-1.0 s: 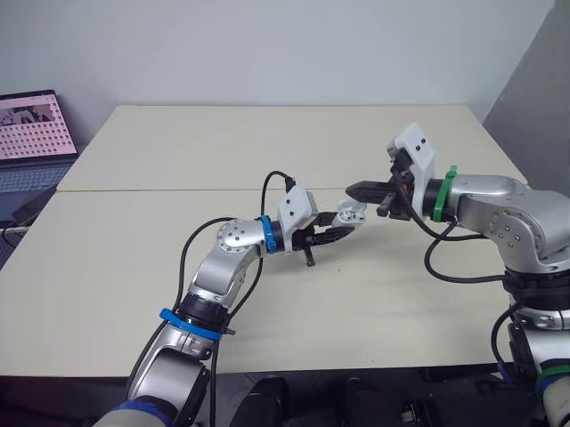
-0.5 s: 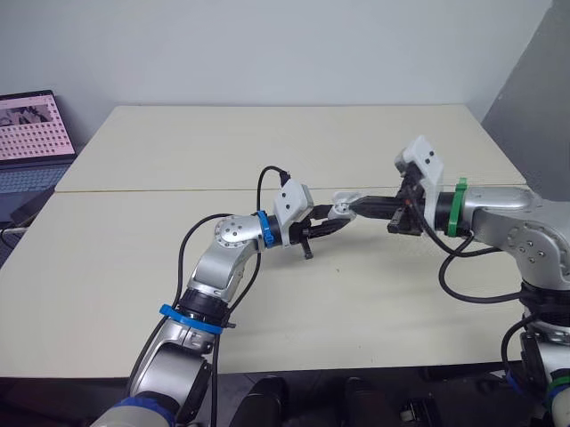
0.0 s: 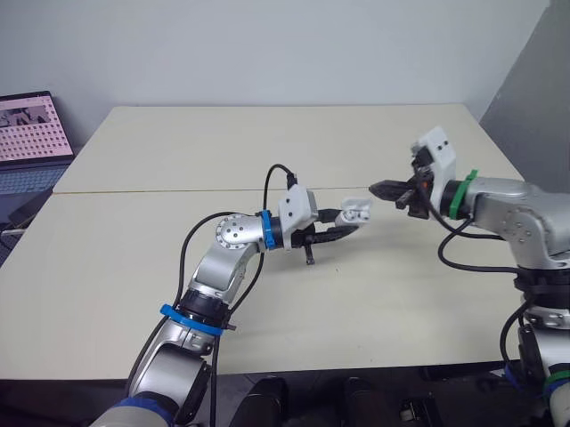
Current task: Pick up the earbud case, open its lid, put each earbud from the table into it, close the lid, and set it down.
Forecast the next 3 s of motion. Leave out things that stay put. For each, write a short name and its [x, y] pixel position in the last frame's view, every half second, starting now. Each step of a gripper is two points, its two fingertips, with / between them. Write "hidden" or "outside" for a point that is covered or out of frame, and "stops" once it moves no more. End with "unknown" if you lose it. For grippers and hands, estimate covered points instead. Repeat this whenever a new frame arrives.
white earbud case: [354, 213] [354, 221] [354, 214] [359, 210] [355, 216] [343, 220] [321, 247]
left gripper: [359, 227]/[352, 213] [359, 234]/[352, 220] [360, 226]/[353, 214] [365, 224]/[357, 211] [362, 228]/[355, 214] [351, 227]/[343, 217] [329, 253]/[323, 246]
right gripper: [369, 189]/[370, 187] [349, 198]/[351, 195] [365, 183]/[368, 181] [351, 187]/[353, 186] [339, 193]/[343, 189] [354, 208]/[361, 196] [369, 279]/[384, 238]

